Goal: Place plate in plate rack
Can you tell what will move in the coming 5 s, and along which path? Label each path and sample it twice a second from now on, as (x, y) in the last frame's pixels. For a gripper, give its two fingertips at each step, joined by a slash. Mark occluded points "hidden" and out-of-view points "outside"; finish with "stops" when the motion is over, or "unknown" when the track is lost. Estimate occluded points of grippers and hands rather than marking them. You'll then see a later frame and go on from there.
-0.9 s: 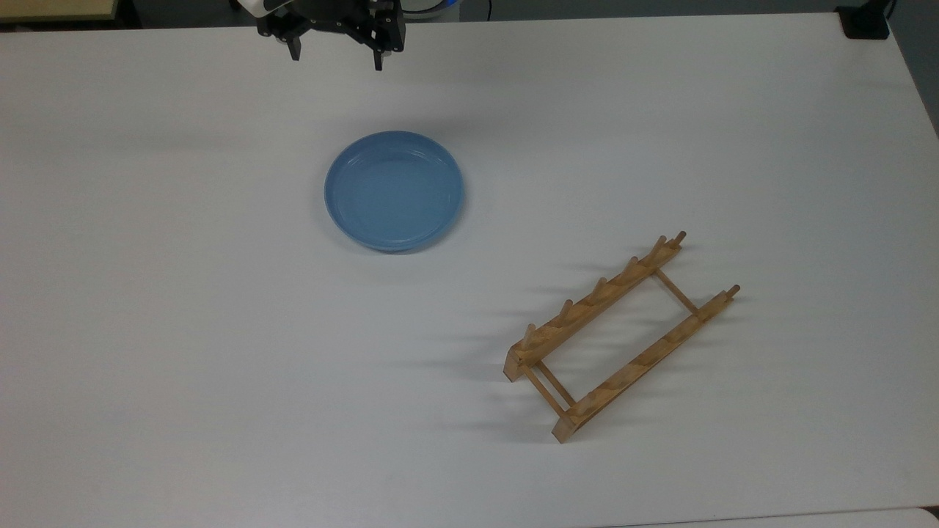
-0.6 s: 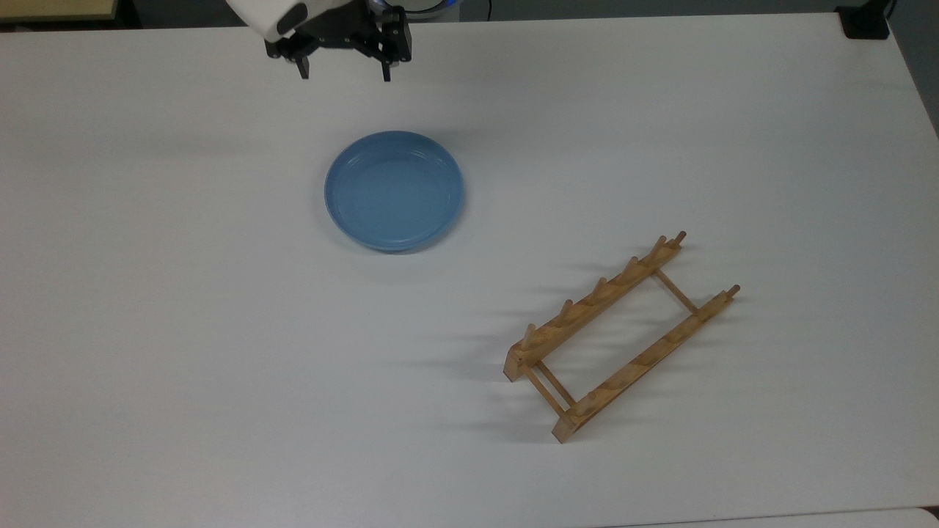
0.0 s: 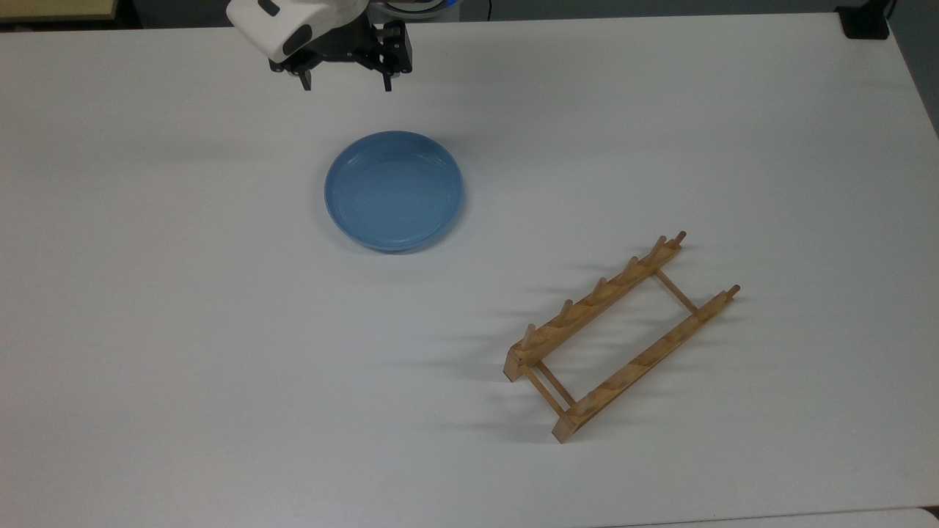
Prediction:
blue plate: (393, 192) (393, 192) (393, 192) (393, 192) (393, 192) (398, 199) (398, 205) (383, 203) (436, 231) (507, 249) (602, 249)
gripper: (312, 84)/(385, 85) (295, 126)/(357, 119) (292, 185)/(346, 177) (304, 206)/(342, 200) (318, 209)/(339, 206) (326, 209)/(334, 208) (327, 210)/(331, 209) (298, 200)/(302, 199) (343, 193)/(348, 193) (413, 186)/(418, 188) (541, 175)/(545, 177)

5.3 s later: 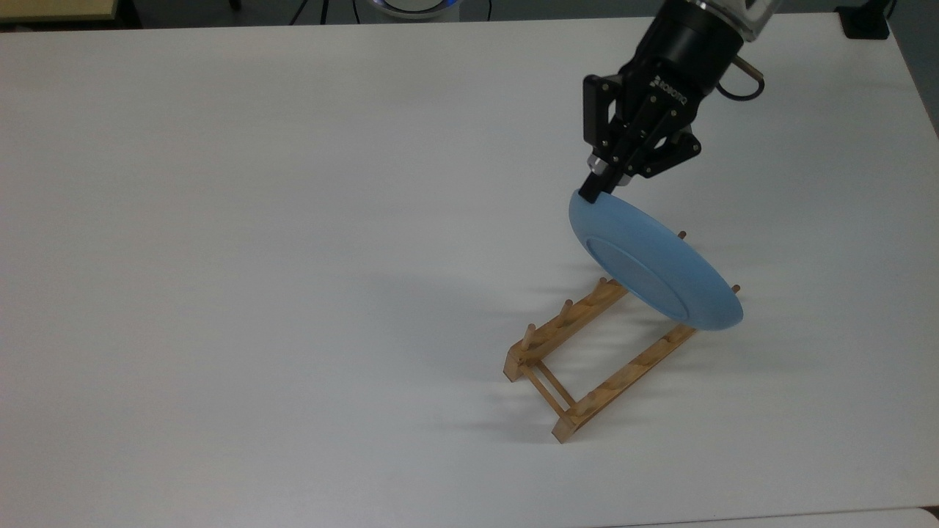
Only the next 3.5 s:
blue plate: (656, 260) (656, 274) (661, 280) stops
gripper: (589, 196)/(592, 198) (599, 220)/(603, 222) (620, 229)/(623, 230) (619, 231)/(632, 238) (591, 211)/(656, 244) (571, 164)/(646, 180) (393, 126)/(467, 136) (324, 84)/(398, 93)

